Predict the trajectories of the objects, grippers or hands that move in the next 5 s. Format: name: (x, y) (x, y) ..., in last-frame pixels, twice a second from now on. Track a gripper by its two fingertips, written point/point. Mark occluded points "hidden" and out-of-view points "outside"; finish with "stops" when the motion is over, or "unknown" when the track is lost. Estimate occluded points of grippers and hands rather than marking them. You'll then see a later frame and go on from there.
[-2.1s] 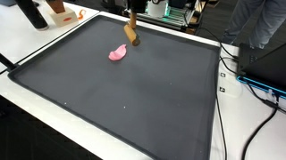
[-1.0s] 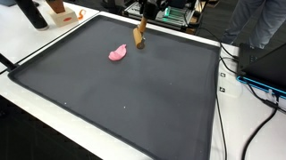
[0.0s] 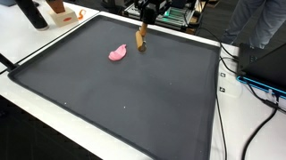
wooden hand roller: (142, 37) (139, 36) (133, 32) (126, 27) (121, 22) (118, 20) (123, 25) (124, 30) (124, 35) (123, 40) (120, 45)
gripper: (140, 19)/(150, 21) (136, 17)/(147, 19) (127, 13)/(138, 14) (115, 5)/(128, 6) outside outside (110, 2)/(123, 1) (114, 13)/(124, 9) (116, 21)/(123, 16) (116, 28)/(123, 23) (113, 32)/(120, 28)

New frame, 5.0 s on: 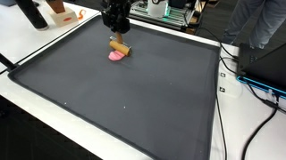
wooden hand roller: (120, 45) (117, 48) (114, 50) (111, 51) (114, 48) (117, 44) (118, 43) (114, 49) (111, 52) (113, 50) (119, 45)
gripper: (113, 32)/(120, 28) (110, 34)/(118, 31) (108, 35)/(118, 33) (105, 35)/(115, 34) (108, 33)/(116, 31) (112, 30)/(119, 25) (112, 30)/(119, 26) (107, 35)/(116, 33) (104, 38)/(114, 37) (106, 36)/(115, 33) (112, 32)/(120, 28)

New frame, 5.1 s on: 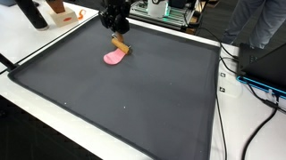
wooden hand roller: (121, 44) (119, 40) (105, 25) (102, 21) (105, 19) (101, 19) (94, 23) (87, 27) (82, 31) (81, 34) (80, 37)
gripper: (113, 32)/(121, 27) (110, 26)/(119, 22) (90, 3)/(103, 2) outside outside (80, 2)/outside (68, 8)/(75, 3) (62, 11)/(69, 6) (61, 17)/(68, 12) (60, 21)/(67, 17) (60, 23)/(67, 19)

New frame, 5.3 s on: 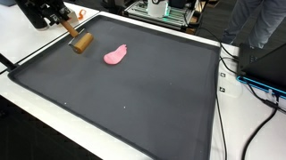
wooden hand roller: (79, 39) (79, 37) (78, 33) (81, 27) (88, 25) (93, 25) (93, 26) (108, 26) (113, 29) (118, 33) (126, 36)
gripper: (60, 24)/(67, 20) (60, 24)/(68, 20) (57, 16)/(66, 12) (59, 4)/(70, 0) outside outside (74, 1)/outside (91, 1)/(106, 1) (106, 4)/(120, 6) (110, 8)/(124, 10) (122, 13)/(135, 15)

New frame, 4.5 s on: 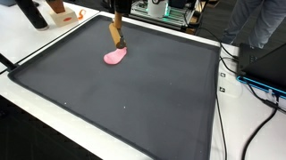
wooden hand roller: (117, 32) (126, 36) (132, 38) (134, 40) (137, 42) (137, 43) (137, 43) (136, 44) (130, 43) (122, 39) (115, 31)
gripper: (111, 8)/(124, 10) (121, 12)/(133, 14) (131, 16)/(143, 20) (138, 20)/(148, 25) (141, 23)/(151, 28) (141, 24)/(151, 29) (141, 25)/(151, 30) (137, 25)/(147, 29) (127, 22)/(139, 25) (116, 16)/(129, 19) (105, 4)/(120, 7)

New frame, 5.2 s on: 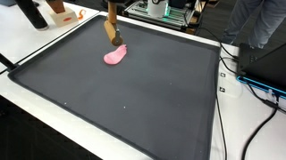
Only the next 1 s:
wooden hand roller: (113, 27) (114, 20) (117, 14)
gripper: outside/(118, 2) outside outside

